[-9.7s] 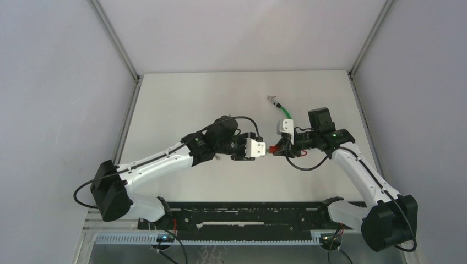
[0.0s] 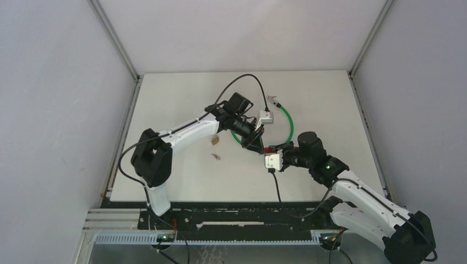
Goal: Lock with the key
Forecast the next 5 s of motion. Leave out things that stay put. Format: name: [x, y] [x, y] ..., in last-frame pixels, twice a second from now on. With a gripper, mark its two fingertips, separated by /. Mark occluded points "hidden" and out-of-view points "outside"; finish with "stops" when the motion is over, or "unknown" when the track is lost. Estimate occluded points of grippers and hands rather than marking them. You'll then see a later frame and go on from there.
left gripper: [261, 153]/[263, 151] [261, 152]/[263, 150] [261, 152]/[263, 149] [261, 151]/[263, 148] [260, 150]/[263, 148] [260, 153]/[262, 150] [259, 152]/[261, 149] [256, 151]/[257, 146] [249, 150]/[249, 138] [250, 152]/[249, 140] [253, 156]/[253, 146]

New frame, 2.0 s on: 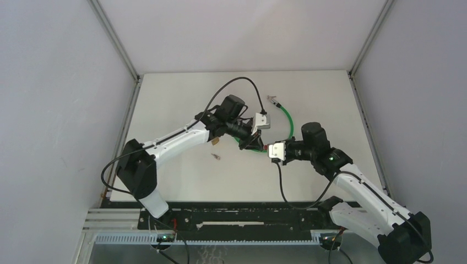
red cable padlock: [278, 149] [279, 149] [281, 147] [283, 146] [283, 148] [283, 151] [281, 155] stops
small bunch of keys: [260, 149] [261, 151] [262, 151] [262, 151] [265, 152] [264, 153] [261, 156] [258, 159] [258, 159] [258, 158] hidden
left gripper: [260, 150]/[263, 147] [260, 153]/[262, 150] [259, 152]/[261, 150] [256, 151]/[258, 147] [250, 150]/[250, 139] [249, 152]/[249, 140] [253, 155]/[253, 146] [256, 159]/[257, 152] [258, 160]/[259, 155] stops
right gripper: [267, 152]/[267, 144] [267, 154]/[268, 146] [269, 152]/[270, 144] [272, 151]/[272, 143] [272, 153]/[272, 145] [271, 156]/[271, 147] [269, 159]/[270, 150] stops

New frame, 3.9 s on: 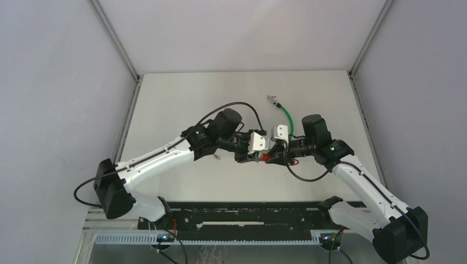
red cable padlock: [279, 159] [280, 159] [281, 158] [283, 157] [284, 155] [284, 153] [286, 156] [279, 153] [280, 149] [282, 146] [285, 144]
small bunch of keys: [258, 159] [258, 158] [259, 158] hidden hidden hidden hidden hidden hidden hidden [237, 159]
left gripper: [258, 160]/[259, 155] [260, 159]/[260, 155] [261, 158]/[261, 155] [265, 156]/[265, 153] [267, 155]/[267, 152] [265, 153]/[265, 150] [260, 153]/[260, 150] [251, 160]/[251, 157] [249, 162]/[249, 158] [246, 154]/[247, 149] [246, 146]/[248, 140]
right gripper: [266, 163]/[268, 153] [266, 162]/[269, 153] [267, 162]/[270, 153] [269, 160]/[271, 152] [271, 158]/[273, 150] [271, 156]/[273, 147] [274, 159]/[277, 150] [267, 154]/[270, 146] [268, 147]/[272, 139] [271, 143]/[274, 135] [274, 141]/[277, 133]

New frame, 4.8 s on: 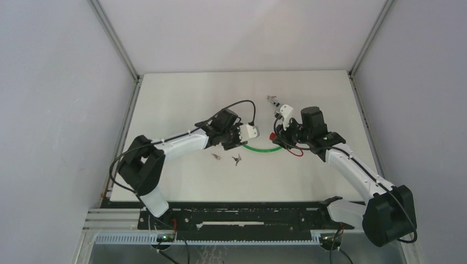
red cable padlock: [284, 144] [286, 143] [288, 142] [300, 137] [302, 134] [272, 136] [240, 140] [243, 143] [246, 143] stops
green cable lock: [266, 130] [268, 128] [270, 126] [273, 123] stops
left gripper: [244, 147]/[246, 140] [250, 145]/[251, 138] [256, 143]/[257, 137] [273, 146]/[274, 140] [261, 145]/[262, 138] [227, 134]/[231, 120] [192, 123]/[201, 101] [193, 125]/[202, 103] [195, 128]/[203, 105] stops
right gripper: [273, 141]/[276, 133] [275, 140]/[278, 132] [278, 139]/[281, 131] [290, 132]/[294, 124] [292, 128]/[296, 120] [263, 133]/[266, 124] [231, 139]/[233, 131] [234, 141]/[234, 133] [238, 141]/[236, 132] [248, 134]/[242, 128] [270, 129]/[262, 125]

